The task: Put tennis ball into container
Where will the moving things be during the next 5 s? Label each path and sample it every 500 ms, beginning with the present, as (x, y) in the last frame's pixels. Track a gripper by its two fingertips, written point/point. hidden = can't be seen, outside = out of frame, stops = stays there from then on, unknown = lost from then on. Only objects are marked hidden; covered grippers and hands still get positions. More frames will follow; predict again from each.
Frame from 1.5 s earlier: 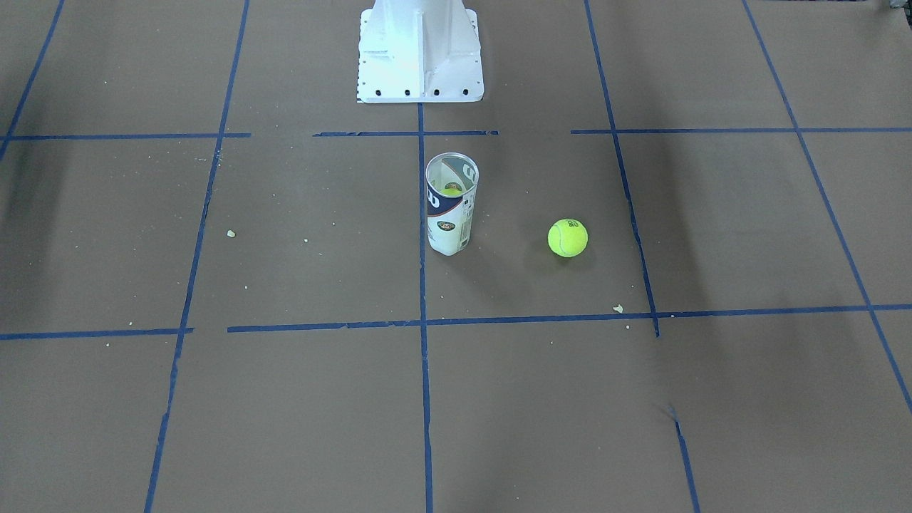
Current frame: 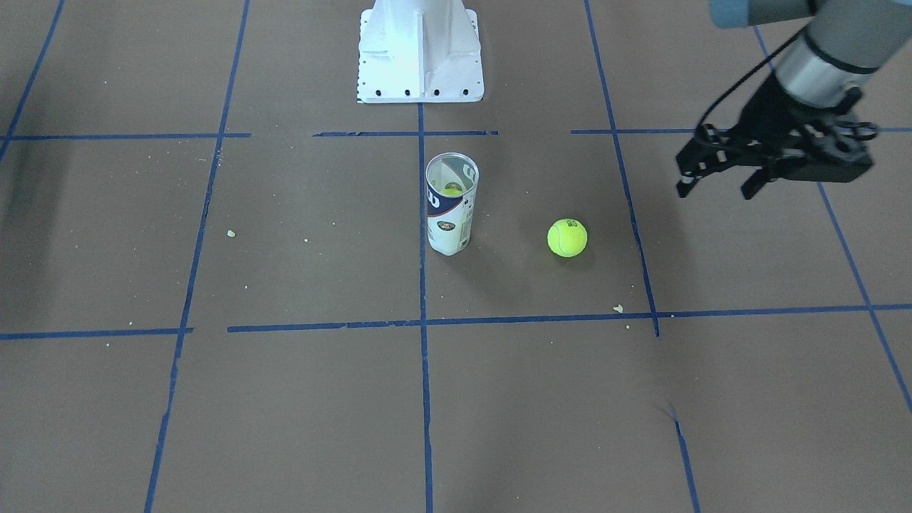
yellow tennis ball: (567, 238) (567, 238) (567, 238) (567, 238) (567, 238) (568, 237) (573, 226) (578, 215) (554, 188) (513, 153) (477, 128)
black robot gripper: (681, 195)/(747, 197) (637, 207)/(694, 210) (593, 219)/(642, 223) (549, 231)/(590, 237) (549, 238)/(587, 243) (549, 243)/(585, 248) (553, 230)/(592, 234) (557, 217)/(599, 219) (532, 190)/(577, 190) (490, 155)/(539, 153) (453, 131)/(504, 127)

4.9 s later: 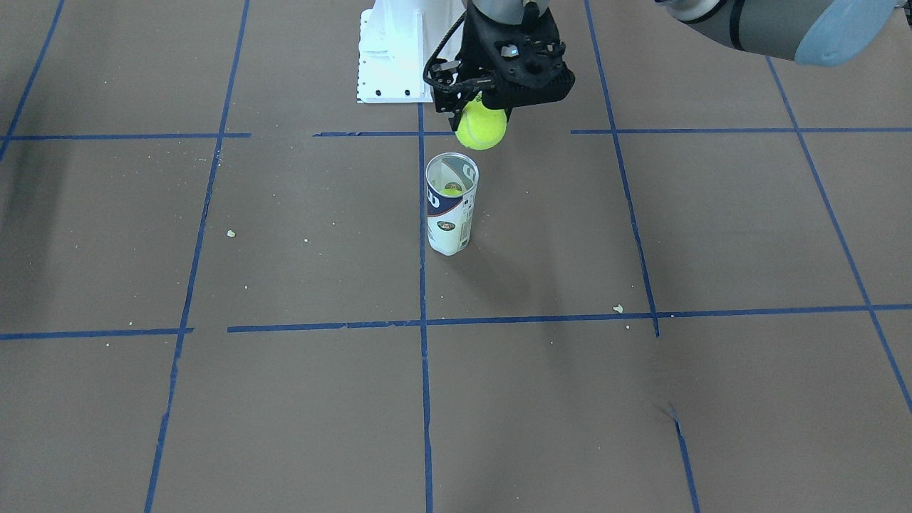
yellow tennis ball: (480, 124) (462, 146) (457, 162) (457, 173) (455, 180) stops
black robot gripper: (456, 127)/(507, 123) (438, 148)/(488, 144) (432, 163)/(482, 160) (432, 166)/(486, 163) (435, 149)/(496, 146) (533, 162)/(594, 160) (798, 227)/(844, 227) outside outside outside outside

